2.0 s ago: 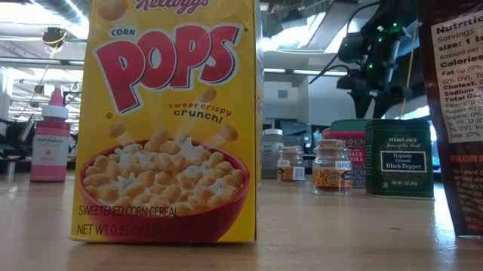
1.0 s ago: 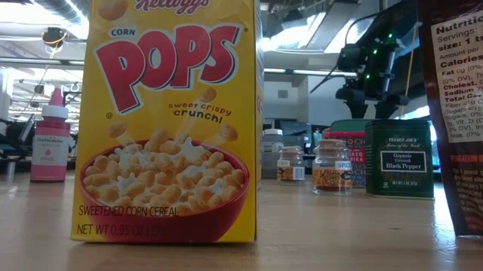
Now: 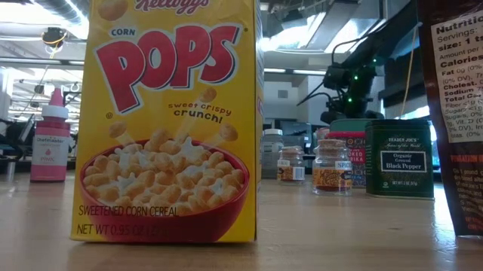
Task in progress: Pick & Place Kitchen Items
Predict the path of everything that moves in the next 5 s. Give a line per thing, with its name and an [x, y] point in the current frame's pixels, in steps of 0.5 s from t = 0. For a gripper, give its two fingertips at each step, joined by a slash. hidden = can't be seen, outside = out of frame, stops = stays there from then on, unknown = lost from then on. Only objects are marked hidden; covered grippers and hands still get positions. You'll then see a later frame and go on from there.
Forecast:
green Apple Jacks cereal box: hidden hidden hidden hidden hidden [357, 131] [372, 109] [388, 98] [389, 114] [387, 125] [385, 125]
robot's right gripper: [337, 149]/[354, 147] [339, 154]/[355, 152] [336, 157]/[352, 155] [341, 157]/[350, 156] [343, 147]/[350, 146] [343, 124]/[350, 121] [358, 94]/[366, 90] [376, 88]/[388, 86] [379, 97]/[389, 97] [378, 105]/[388, 105] [377, 105]/[387, 104]

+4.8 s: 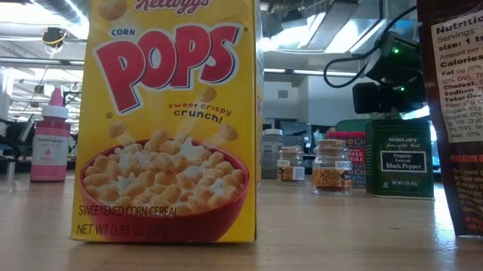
green Apple Jacks cereal box: [387, 126] [383, 123] [378, 120] [349, 50] hidden hidden hidden hidden hidden hidden hidden
robot's right gripper: [377, 105]/[387, 104] [380, 105]/[390, 105] [361, 105]/[370, 105] [340, 31]/[348, 31] outside outside outside outside outside outside outside

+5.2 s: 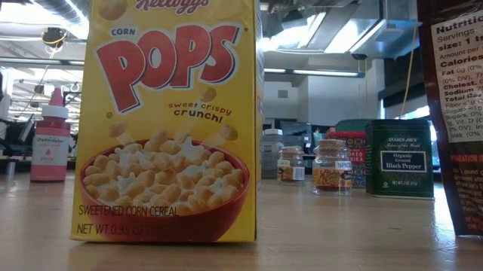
green Apple Jacks cereal box: hidden hidden [267, 0] [267, 0] [267, 0] [270, 3] [274, 8] [276, 13] [271, 16] stops
robot's left gripper: outside outside outside outside outside outside [294, 11]/[299, 1] [256, 39]/[256, 31] [245, 51]/[243, 45] [246, 51]/[245, 45] [247, 49]/[248, 43]
robot's right gripper: outside outside outside outside outside outside outside outside outside outside outside/[268, 3]

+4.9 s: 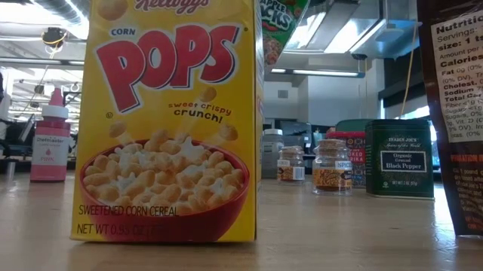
green Apple Jacks cereal box: [269, 17] [269, 17] [269, 18] [269, 19] [269, 19] [292, 27] [338, 35] [366, 57] [375, 86] [366, 120] [366, 138]
robot's left gripper: [247, 49]/[248, 44] [247, 49]/[248, 43] [247, 50]/[248, 44] [247, 50]/[248, 45] [247, 50]/[249, 44] [240, 38]/[237, 34] [210, 56]/[203, 59] [193, 68]/[186, 71] [182, 73]/[173, 77] [171, 65]/[167, 70] [170, 68]/[168, 68]
robot's right gripper: outside/[270, 3] outside outside/[266, 1] [269, 5]/[263, 11] [268, 6]/[263, 11] [287, 25]/[284, 30] [329, 25]/[334, 29] [363, 51]/[373, 51] [360, 93]/[370, 93] [355, 118]/[365, 119] [355, 127]/[365, 128]

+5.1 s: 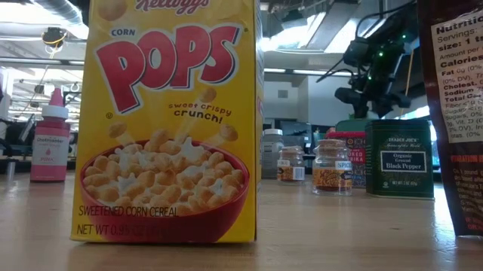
robot's left gripper: [170, 69]/[167, 69] [171, 72]/[167, 70] [171, 72]/[166, 70] [170, 73]/[164, 70] [170, 73]/[163, 70] [170, 73]/[164, 70] [174, 68]/[169, 64] [193, 29]/[184, 13] [201, 11]/outside [214, 10]/outside [226, 37]/[196, 14]
robot's right gripper: [356, 129]/[366, 129] [361, 141]/[372, 141] [360, 142]/[371, 142] [358, 141]/[373, 142] [356, 138]/[371, 138] [350, 116]/[364, 118] [323, 55]/[330, 60] [328, 1]/[321, 14] outside outside outside

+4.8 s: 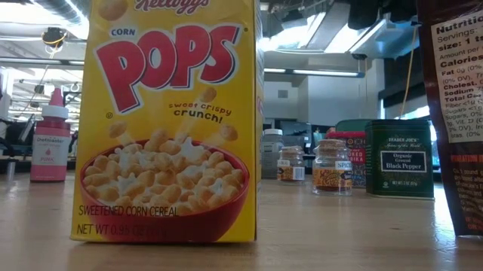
robot's left gripper: [223, 17]/outside [225, 73]/[195, 56] [230, 91]/[200, 78] [224, 123]/[191, 114] [218, 124]/[197, 119] [218, 124]/[198, 119] [234, 85]/[217, 80] [236, 27]/[223, 21] [220, 53]/[216, 49] [203, 81]/[205, 77] [181, 103]/[183, 100]

